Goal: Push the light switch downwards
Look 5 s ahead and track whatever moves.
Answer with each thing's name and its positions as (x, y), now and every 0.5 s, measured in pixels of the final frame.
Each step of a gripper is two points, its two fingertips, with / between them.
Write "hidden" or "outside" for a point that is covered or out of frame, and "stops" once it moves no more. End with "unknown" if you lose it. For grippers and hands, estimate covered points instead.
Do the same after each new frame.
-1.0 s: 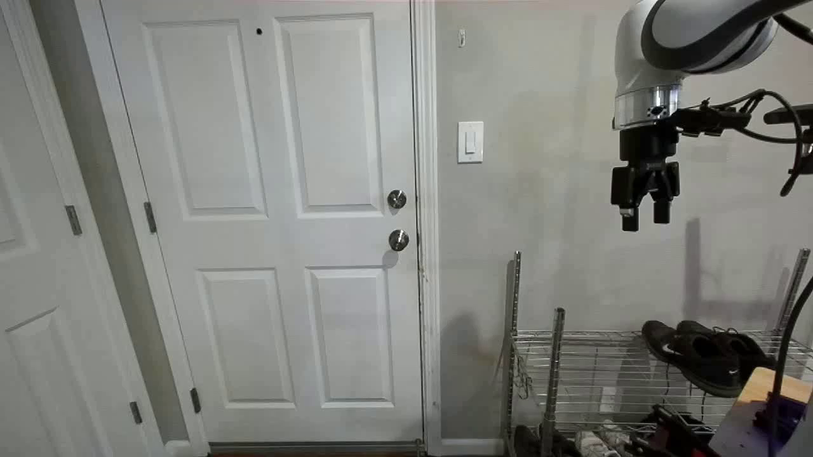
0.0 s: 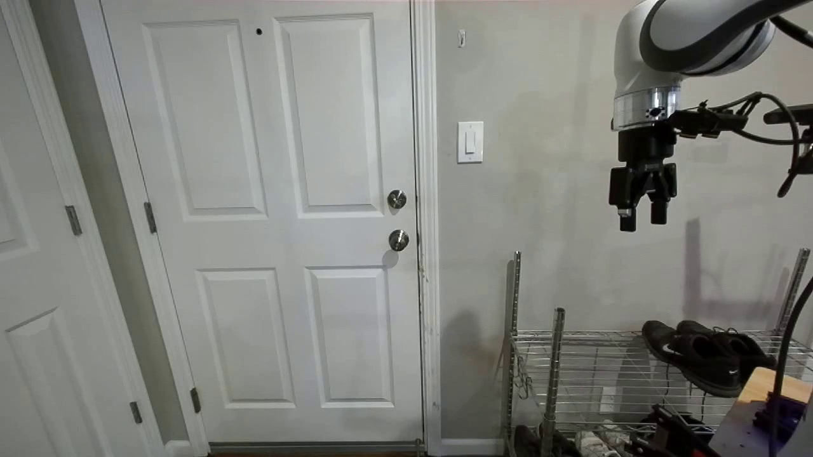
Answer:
gripper: (659, 224)/(629, 231) (618, 228)/(594, 233) (562, 213)/(542, 218) (529, 198)/(511, 206) (512, 192)/(504, 199) (503, 183)/(503, 183) (494, 166)/(493, 167) (483, 158)/(482, 159) (472, 151)/(471, 152) stops

